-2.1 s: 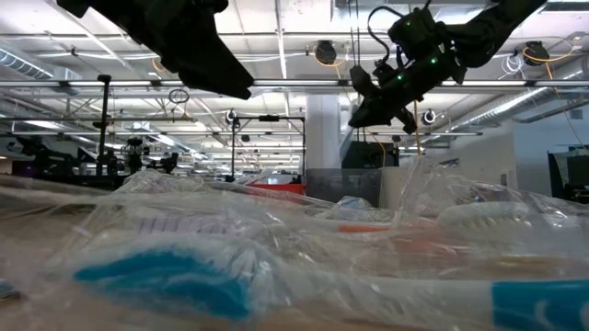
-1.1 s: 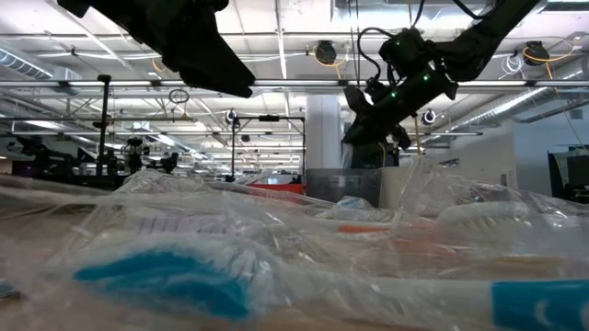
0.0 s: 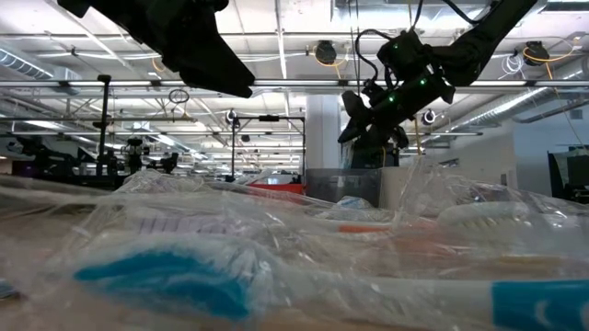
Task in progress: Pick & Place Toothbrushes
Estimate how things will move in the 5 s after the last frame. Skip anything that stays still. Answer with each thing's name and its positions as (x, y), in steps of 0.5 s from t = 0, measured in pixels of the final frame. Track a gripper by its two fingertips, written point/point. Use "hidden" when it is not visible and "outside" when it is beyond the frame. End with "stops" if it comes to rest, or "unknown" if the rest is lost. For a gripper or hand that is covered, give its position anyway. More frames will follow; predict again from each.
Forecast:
wrapped blue toothbrush: hidden hidden hidden hidden hidden hidden hidden hidden (225, 219) (195, 150) (217, 87)
wrapped purple toothbrush: hidden hidden hidden hidden hidden hidden hidden hidden hidden (265, 158) (175, 213)
robot's left gripper: (252, 94)/(253, 81) (252, 93)/(252, 80) (243, 103)/(241, 88) (237, 99)/(230, 81) (248, 87)/(243, 67) (248, 87)/(243, 67) (248, 87)/(243, 68) (248, 87)/(243, 68) (248, 87)/(243, 68) (248, 88)/(243, 67) (244, 87)/(239, 57)
robot's right gripper: (341, 138)/(352, 144) (342, 146)/(352, 151) (332, 142)/(341, 148) (319, 128)/(325, 138) (344, 137)/(342, 153) (364, 167)/(349, 189) (363, 195)/(348, 201) (363, 213)/(349, 211) (376, 229)/(374, 229) (348, 153)/(348, 153) (318, 83)/(318, 83)

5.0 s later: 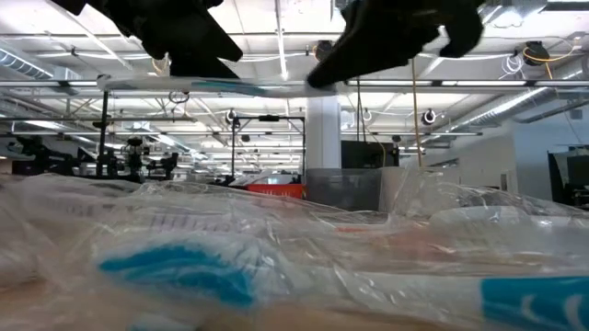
wrapped blue toothbrush: (217, 87) (218, 79) (220, 70) (221, 62) (222, 46) (223, 31) (226, 20) (237, 27) (241, 29) stops
robot's left gripper: (244, 87)/(239, 57) (234, 91)/(226, 52) (220, 94)/(218, 86) (227, 93)/(227, 93) (250, 72)/(250, 72) (279, 22)/(279, 22) (288, 4)/(288, 4) (302, 11)/(302, 10) stops
robot's right gripper: (318, 83)/(318, 83) (293, 56)/(293, 56) (290, 49)/(290, 49) (296, 21)/(296, 21) (346, 18)/(343, 23) (368, 8)/(364, 20) outside/(360, 4) outside outside/(313, 1) outside outside

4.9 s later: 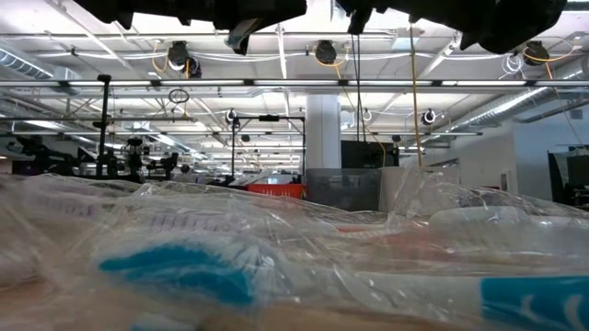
wrapped blue toothbrush: (242, 28) (245, 28) (250, 30) (278, 36) (306, 70) (324, 106) (335, 132) (331, 145) (330, 159) hidden hidden
robot's left gripper: (303, 7)/(303, 7) (303, 9)/(303, 9) (303, 15)/(303, 13) (283, 43)/(285, 28) (256, 79)/(256, 64) (255, 77)/(253, 61) (256, 75)/(254, 60) (256, 75)/(254, 60) (256, 75)/(254, 60) (255, 76)/(253, 61) (253, 80)/(251, 66)
robot's right gripper: outside outside outside outside (305, 53)/(306, 54) (324, 95)/(325, 96) (334, 123)/(335, 123) (327, 136)/(328, 137) (326, 147)/(327, 149) (322, 150)/(331, 158) (324, 142)/(333, 150)

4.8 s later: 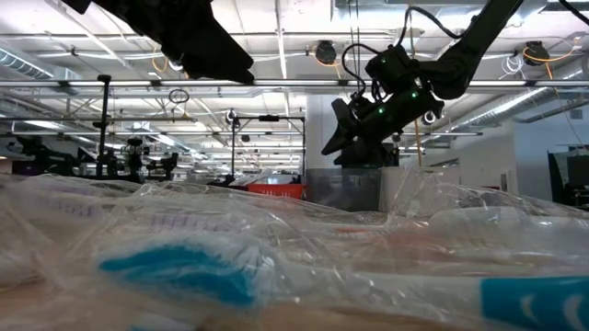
wrapped purple toothbrush: (175, 213) (175, 213) (175, 213) (175, 213) (175, 213) (175, 213) (175, 213) (175, 213) (242, 219) (267, 222) (267, 222)
wrapped orange toothbrush: (429, 241) (429, 241) (429, 241) (429, 241) (429, 241) (426, 241) (418, 241) (407, 242) (400, 210) (410, 166) (389, 113)
wrapped orange toothbrush: (539, 227) (539, 227) (539, 227) (539, 227) (539, 227) (545, 233) (559, 247) (547, 249) (525, 210) (534, 97) (546, 12)
robot's right gripper: (325, 150)/(336, 158) (313, 128)/(320, 139) (332, 104)/(327, 126) (443, 96)/(414, 124) outside/(532, 119) outside/(587, 199) outside outside outside outside outside

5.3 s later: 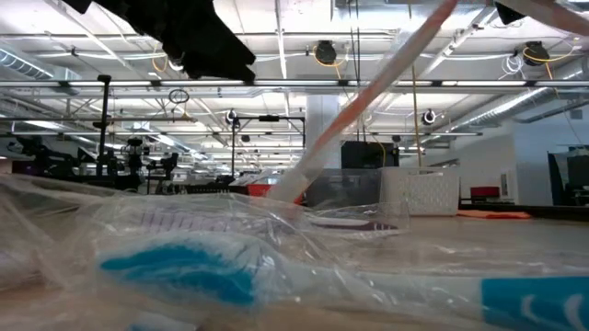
wrapped orange toothbrush: (366, 97) (365, 102) (341, 100) (312, 99) hidden hidden hidden hidden hidden hidden hidden
wrapped orange toothbrush: (545, 9) (463, 4) (410, 5) (369, 10) (347, 19) (330, 29) (313, 39) (313, 45) (312, 53) (307, 64) (303, 76)
robot's left gripper: (254, 77)/(253, 61) (265, 41)/(263, 17) (274, 8)/outside outside outside outside outside outside outside (293, 18)/(293, 10) (260, 50)/(261, 40)
robot's right gripper: outside outside outside outside/(344, 1) outside/(339, 2) (336, 1)/(336, 8) (327, 21)/(330, 31) (306, 31)/(311, 47) (300, 37)/(301, 43) (299, 46)/(300, 46) (295, 65)/(296, 65)

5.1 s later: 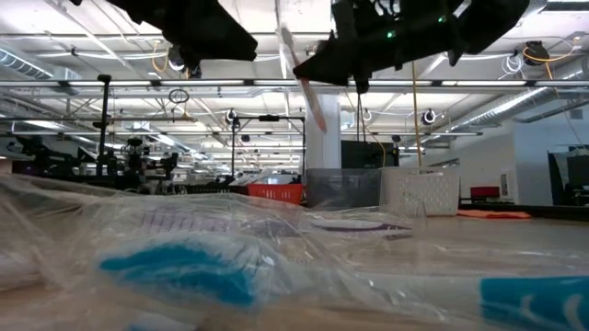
wrapped orange toothbrush: (302, 78) (297, 80) (277, 120) (285, 147) (285, 153) (283, 154) hidden hidden hidden hidden hidden
robot's left gripper: (256, 56)/(256, 46) (252, 65)/(252, 55) (251, 89)/(251, 80) (247, 87)/(246, 76) (248, 87)/(246, 77) (248, 87)/(247, 77) (248, 88)/(247, 77) (243, 94)/(241, 85) (237, 100)/(236, 91) (232, 99)/(229, 89) (232, 98)/(229, 90)
robot's right gripper: (297, 72)/(297, 73) (294, 76)/(294, 76) (275, 114)/(276, 114) (282, 142)/(283, 142) (283, 144)/(283, 144) (281, 148)/(282, 148) (279, 147)/(284, 149) (270, 139)/(274, 142) (247, 138)/(248, 143) (269, 182)/(268, 187) (294, 190)/(295, 190)

